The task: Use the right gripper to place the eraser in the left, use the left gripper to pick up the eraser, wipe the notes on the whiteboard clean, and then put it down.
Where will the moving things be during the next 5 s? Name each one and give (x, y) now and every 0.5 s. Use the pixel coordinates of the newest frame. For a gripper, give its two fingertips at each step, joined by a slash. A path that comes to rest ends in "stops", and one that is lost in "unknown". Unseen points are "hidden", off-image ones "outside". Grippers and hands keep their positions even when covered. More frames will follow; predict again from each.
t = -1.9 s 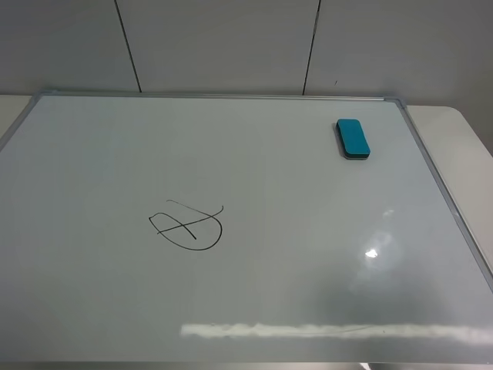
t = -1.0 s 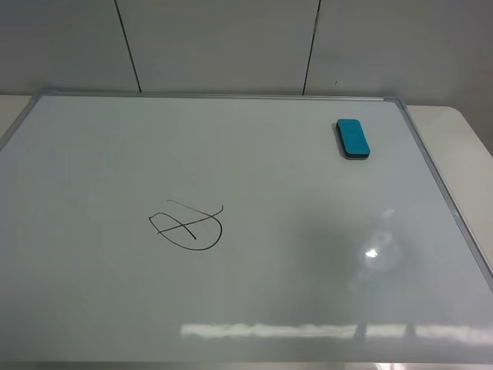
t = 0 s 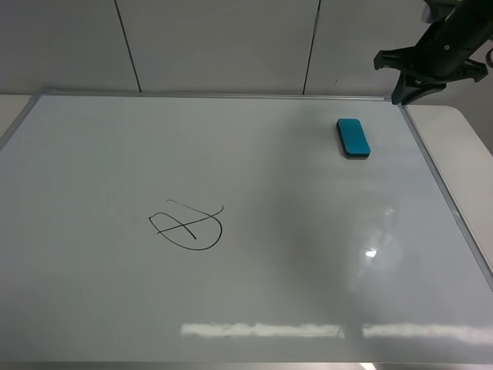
teal whiteboard eraser: (353, 139) (353, 139) (349, 138) (340, 137) (252, 150) (154, 170) (77, 198) stops
right gripper: (394, 104)/(403, 105) (363, 126)/(369, 126) (353, 136)/(358, 137) (341, 138)/(346, 139) (254, 150)/(258, 150) (155, 169)/(160, 168) (77, 198)/(82, 196) (72, 191)/(78, 190) (59, 146)/(66, 145) (68, 96)/(76, 95) (110, 70)/(115, 69)

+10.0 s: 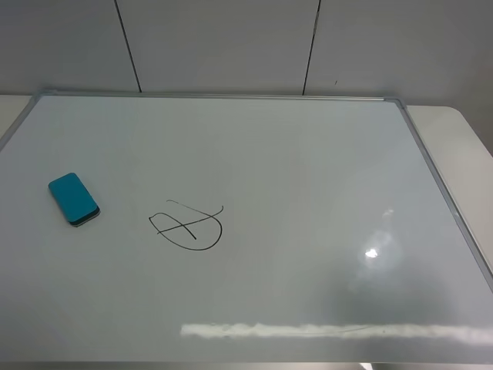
left gripper: outside outside outside outside outside (22, 179)/(18, 182) (52, 171)/(8, 186) (78, 167)/(6, 193) (86, 176)/(18, 202) (93, 184)/(26, 210) (95, 185)/(31, 210)

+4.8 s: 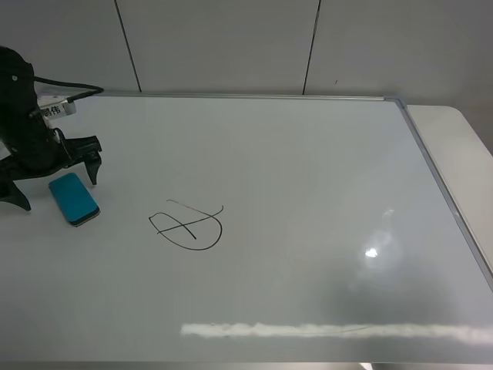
teal whiteboard eraser: (74, 200) (74, 200) (66, 203) (61, 197) (89, 198) (165, 224) (207, 262) (196, 229) (153, 194) (199, 217) (207, 213)
left gripper: (95, 184)/(30, 210) (96, 186)/(32, 212) (81, 195)/(49, 207) (78, 190)/(45, 196) (107, 197)/(75, 191) (180, 230)/(152, 215) (220, 272)/(192, 254) (207, 237)/(182, 221) (165, 200)/(141, 188) (211, 226)/(186, 210) (218, 221)/(194, 206)

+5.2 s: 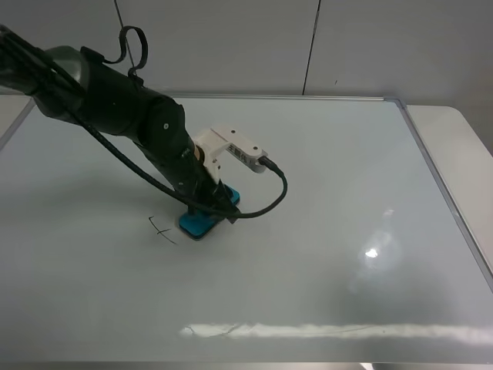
teal whiteboard eraser: (210, 211) (175, 201) (143, 215) (168, 245) (164, 240) (83, 197) (44, 204) (42, 218) (41, 223) stops
left gripper: (221, 219)/(197, 204) (188, 206)/(162, 194) (158, 219)/(130, 208) (184, 250)/(153, 238) (179, 246)/(149, 234) (101, 199)/(69, 192) (65, 204)/(29, 199) (63, 217)/(27, 213) (70, 222)/(12, 216) (64, 213)/(0, 205) outside

